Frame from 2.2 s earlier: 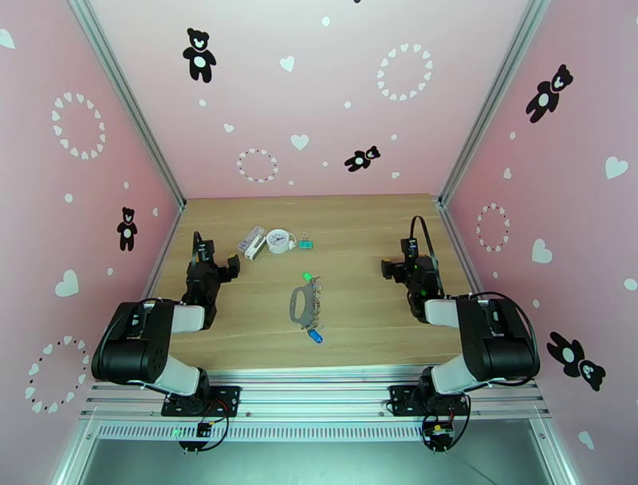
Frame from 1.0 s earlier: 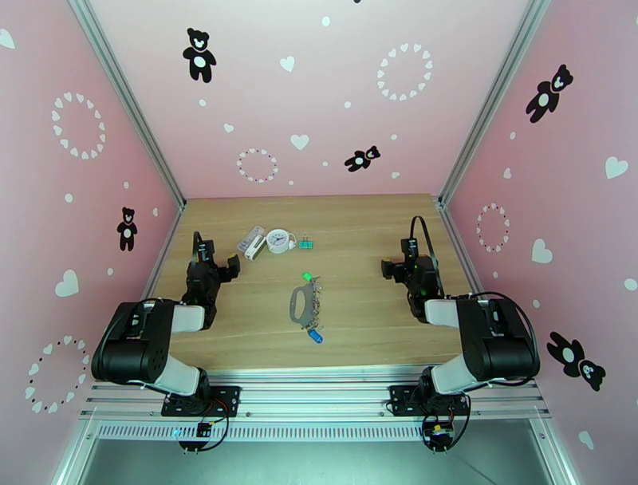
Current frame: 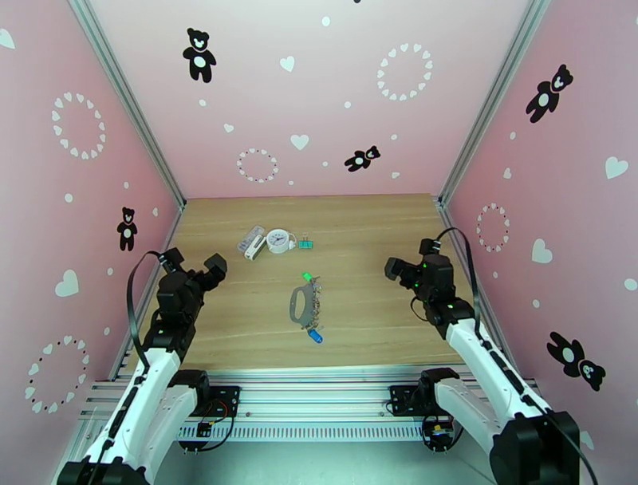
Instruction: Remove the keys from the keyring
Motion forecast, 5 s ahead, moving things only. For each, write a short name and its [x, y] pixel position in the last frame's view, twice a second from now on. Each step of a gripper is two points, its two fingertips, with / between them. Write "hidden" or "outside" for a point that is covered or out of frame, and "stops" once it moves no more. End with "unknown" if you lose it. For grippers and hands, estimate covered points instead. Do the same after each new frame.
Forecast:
metal key holder plate with rings: [305, 304] [305, 304] [305, 304] [305, 304] [305, 304] [305, 304] [307, 304] [311, 303] [316, 298] [312, 287] [304, 272]
key with blue tag: [314, 335] [314, 335] [314, 335] [314, 335] [314, 335] [314, 335] [313, 335] [312, 335] [310, 320] [307, 295] [305, 275]
key with green tag: [309, 277] [309, 277] [309, 277] [309, 277] [309, 277] [309, 277] [310, 278] [311, 278] [324, 287] [312, 298] [294, 298]
left gripper: [215, 261]/[224, 271] [244, 277]/[255, 290] [273, 293]/[285, 309] [290, 304]/[303, 319] [289, 306]/[302, 317] [291, 307]/[301, 314] [295, 307]/[301, 311] [299, 306]/[302, 309] [303, 295]/[306, 298] [305, 277]/[307, 280] [306, 256]/[308, 259]
right gripper: [391, 265]/[388, 273] [370, 281]/[368, 288] [349, 296]/[348, 303] [335, 306]/[335, 313] [335, 306]/[335, 313] [336, 306]/[336, 313] [336, 306]/[336, 313] [337, 306]/[337, 313] [335, 302]/[335, 310] [333, 291]/[332, 298] [327, 278]/[325, 284]

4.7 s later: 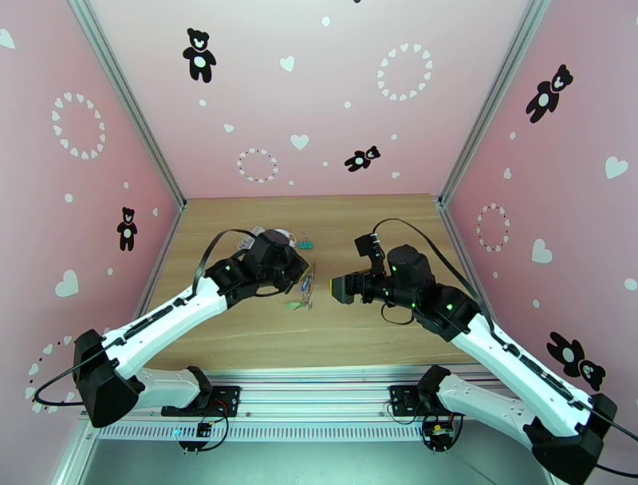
metal key holder plate with rings: [308, 281] [302, 266] [309, 254] [313, 251] [316, 248] [321, 246] [325, 244] [322, 242] [324, 244] [329, 244] [330, 245]
key with blue tag: [305, 285] [305, 267] [309, 254] [315, 248] [322, 242] [324, 239] [327, 235] [328, 233] [328, 231] [329, 228] [331, 226]
key with green tag: [296, 305] [293, 293] [314, 275] [315, 274] [317, 273] [325, 263] [331, 261] [312, 262] [322, 266] [335, 268] [324, 273]
left gripper: [306, 266]/[308, 269] [306, 248]/[308, 251] [305, 238]/[307, 241] [310, 233]/[312, 236] [316, 228]/[317, 231] [319, 226]/[320, 229] [322, 224]/[323, 227] [324, 223]/[325, 226] [323, 222]/[324, 225] [325, 218]/[324, 231] [316, 211]/[312, 234]
right gripper: [332, 283]/[330, 289] [324, 274]/[322, 280] [315, 265]/[313, 272] [318, 257]/[315, 265] [320, 249]/[318, 257] [321, 245]/[317, 253] [324, 240]/[320, 249] [325, 238]/[320, 246] [325, 234]/[320, 241] [325, 234]/[324, 237] [327, 232]/[326, 234]

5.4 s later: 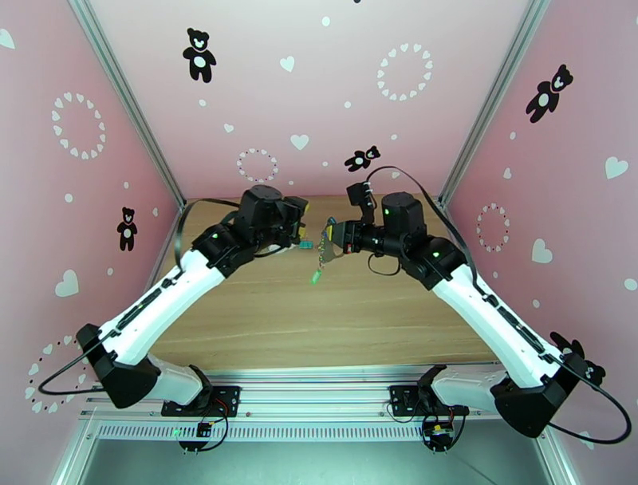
metal key holder plate with rings: [330, 246] [333, 252] [327, 270] [321, 287] [323, 287] [326, 286] [326, 288] [327, 291] [322, 287] stops
key with blue tag: [332, 225] [335, 234] [332, 252] [329, 270] [329, 271] [330, 272] [330, 272] [330, 271] [329, 273] [329, 276] [331, 279]
key with green tag: [316, 276] [335, 273] [329, 293] [323, 314] [327, 310] [332, 305] [331, 310] [332, 319] [317, 311] [317, 300] [327, 314]
left gripper: [308, 207]/[303, 238] [272, 231]/[281, 246] [288, 248]/[298, 265] [304, 265]/[314, 284] [311, 267]/[318, 282] [319, 269]/[323, 279] [320, 267]/[323, 277] [320, 267]/[323, 276] [321, 269]/[322, 273] stops
right gripper: [329, 231]/[328, 233] [332, 238]/[331, 240] [329, 255]/[329, 257] [326, 271]/[326, 273] [327, 272]/[326, 274] [328, 272]/[327, 274] [329, 272]/[328, 274] [330, 271]/[329, 273] [332, 266]/[329, 274] [335, 261]/[330, 273] [328, 259]/[326, 265]

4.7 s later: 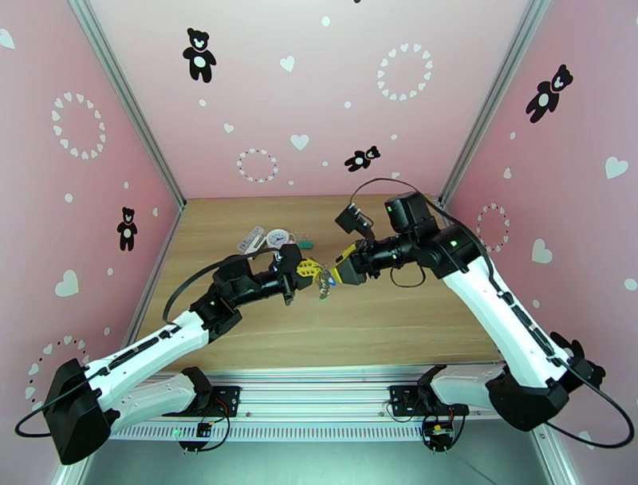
key with green tag: [323, 298] [326, 315] [315, 299] [328, 303] [331, 309] [318, 302] [321, 301] [322, 301] [319, 301] [318, 302] [330, 302]
left gripper: [321, 267]/[322, 269] [322, 268]/[323, 270] [321, 264]/[322, 266] [322, 263]/[323, 265] [322, 263]/[323, 265] [322, 263]/[323, 265] [323, 262]/[324, 264] [323, 262]/[324, 264] [318, 261]/[321, 266] [310, 262]/[317, 273] [299, 269]/[309, 285]
right gripper: [336, 259]/[330, 271] [325, 259]/[324, 263] [321, 263]/[320, 266] [323, 262]/[322, 265] [323, 262]/[322, 264] [324, 260]/[323, 262] [325, 257]/[324, 259] [326, 257]/[325, 259] [325, 259]/[324, 261] [324, 261]/[323, 263] [322, 263]/[321, 265]

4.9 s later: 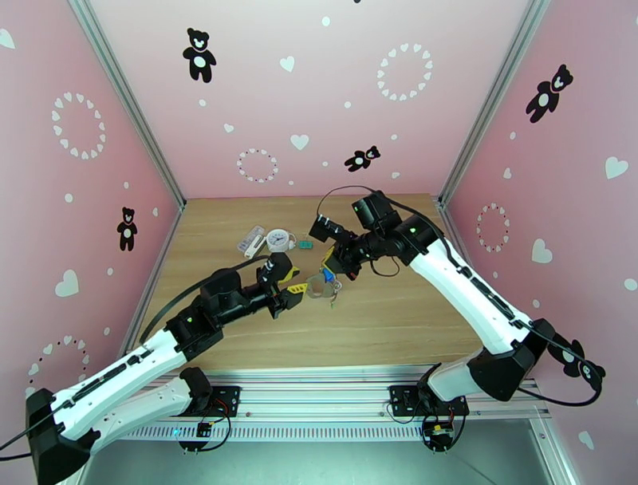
key with green tag: [332, 302] [323, 302] [325, 302] [324, 299] [322, 294] [327, 296] [332, 297] [333, 298] [334, 305] [336, 308] [330, 293]
left gripper: [299, 269]/[308, 286] [299, 266]/[312, 281] [307, 258]/[315, 270] [312, 254]/[318, 263] [315, 256]/[319, 263] [316, 256]/[320, 263] [318, 256]/[321, 263] [317, 261]/[320, 268] [318, 268]/[322, 278] [325, 266]/[330, 278] [328, 261]/[333, 274]

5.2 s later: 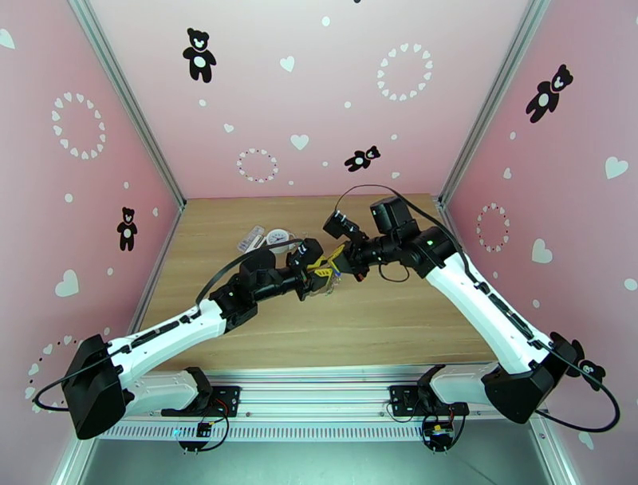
key with blue tag: [336, 271] [335, 273] [336, 274] [337, 274] [338, 274] [338, 274] [342, 261] [346, 258] [346, 254] [345, 252] [348, 248]
key with green tag: [328, 292] [331, 308] [336, 305] [337, 308] [336, 307] [330, 306] [328, 293] [331, 298] [331, 296] [324, 295] [334, 300]
left gripper: [328, 260]/[332, 271] [325, 263]/[329, 272] [325, 263]/[329, 272] [327, 263]/[329, 271] [328, 264]/[330, 269] [331, 264]/[332, 267] [333, 260]/[334, 262] [334, 256]/[335, 258] [335, 250]/[336, 252] stops
right gripper: [330, 258]/[329, 260] [330, 259]/[329, 261] [331, 259]/[330, 261] [331, 259]/[330, 261] [332, 259]/[331, 261] [333, 259]/[332, 261] [339, 254]/[338, 256] [344, 253]/[343, 257] [345, 249]/[344, 256] [341, 248]/[341, 254] [343, 244]/[343, 251]

